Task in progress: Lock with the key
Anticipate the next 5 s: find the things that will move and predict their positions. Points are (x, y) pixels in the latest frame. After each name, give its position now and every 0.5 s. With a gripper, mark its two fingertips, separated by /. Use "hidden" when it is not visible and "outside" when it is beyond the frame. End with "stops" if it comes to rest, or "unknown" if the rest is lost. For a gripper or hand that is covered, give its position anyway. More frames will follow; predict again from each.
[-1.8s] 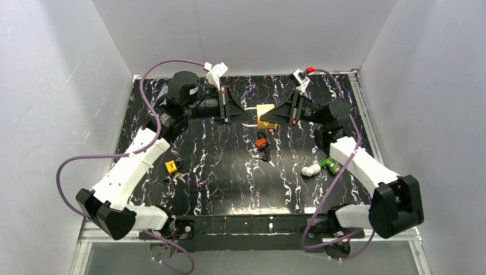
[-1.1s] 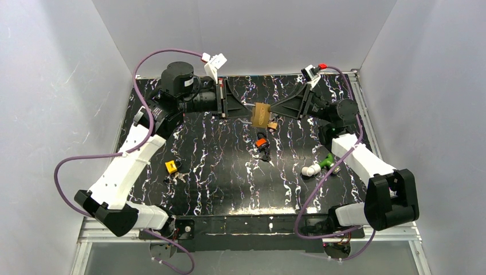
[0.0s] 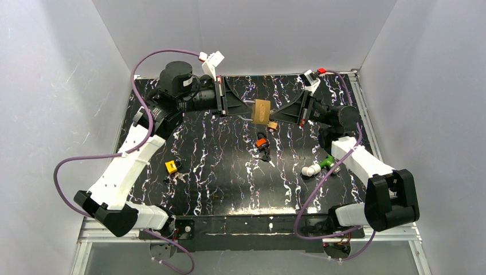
large brass padlock: (257, 112) (242, 112) (218, 131) (198, 147) (192, 149) stops
small metal key: (273, 114) (271, 113) (257, 115) (234, 128) (217, 137) (207, 140) (201, 143) stops
robot's left gripper: (252, 110)/(252, 110) (241, 111)/(242, 111) (214, 123)/(215, 123) (199, 144)/(199, 144) (190, 148)/(191, 148) (184, 145)/(194, 140) (181, 139)/(200, 132) (185, 138)/(205, 131) (208, 134)/(229, 133) stops
robot's right gripper: (270, 115)/(270, 115) (271, 115)/(271, 115) (264, 114)/(264, 114) (235, 126)/(235, 126) (217, 135)/(217, 135) (207, 139)/(207, 139) (198, 145)/(203, 147) (206, 142)/(216, 145) (249, 135)/(262, 134) (257, 146)/(271, 143) (254, 147)/(267, 143)

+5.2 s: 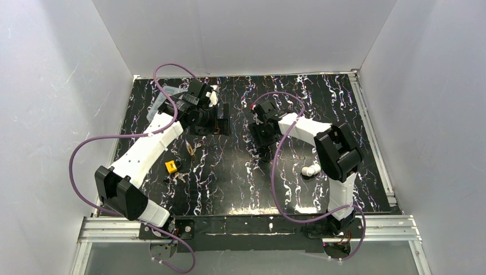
orange padlock: hidden (252, 136) (250, 135) (251, 139) (255, 141) (256, 139) (258, 131) (265, 112) (266, 103) stops
black-headed keys: (264, 155) (262, 150) (263, 151) (266, 155) (269, 157) (269, 155) (272, 146) hidden hidden hidden (283, 118)
robot's left gripper: (209, 134)/(231, 134) (210, 133)/(231, 135) (215, 118)/(235, 123) (233, 116)/(245, 126) (242, 123)/(245, 133) (248, 133)/(248, 134) (255, 128)/(255, 128) (259, 107)/(259, 107) (259, 96)/(259, 96) (259, 94)/(259, 94) (256, 100)/(257, 101)
robot's right gripper: (257, 148)/(268, 144) (255, 146)/(264, 144) (250, 141)/(257, 138) (255, 147)/(254, 142) (260, 150)/(257, 145) (259, 148)/(257, 142) (257, 139)/(259, 129) (266, 121)/(270, 108) (271, 113)/(275, 100) (268, 104)/(270, 98) (268, 105)/(268, 102)

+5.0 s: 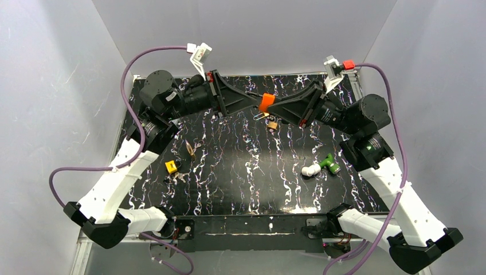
orange padlock: (264, 102) (262, 108) (261, 115) (259, 116) (258, 115) (258, 115) (259, 115) (260, 116) (259, 116) (253, 122) (248, 117)
black-headed keys: (283, 118) hidden (283, 128) (281, 128) (280, 127) (280, 127) (280, 127) (282, 128) (279, 128) (267, 131) (261, 125)
robot's left gripper: (256, 100)/(257, 101) (248, 106)/(250, 110) (249, 111)/(249, 111) (249, 113)/(249, 113) (250, 112)/(250, 113) (252, 113)/(252, 113) (252, 113)/(252, 113) (255, 114)/(255, 114) (255, 112)/(255, 112) (245, 116)/(245, 116) (240, 112)/(240, 112)
robot's right gripper: (268, 105)/(268, 102) (266, 113)/(267, 110) (267, 119)/(267, 116) (262, 119)/(262, 117) (261, 118)/(261, 116) (262, 119)/(261, 116) (262, 119)/(261, 117) (262, 120)/(261, 117) (261, 119)/(260, 117) (264, 123)/(265, 117) (266, 125)/(265, 119)

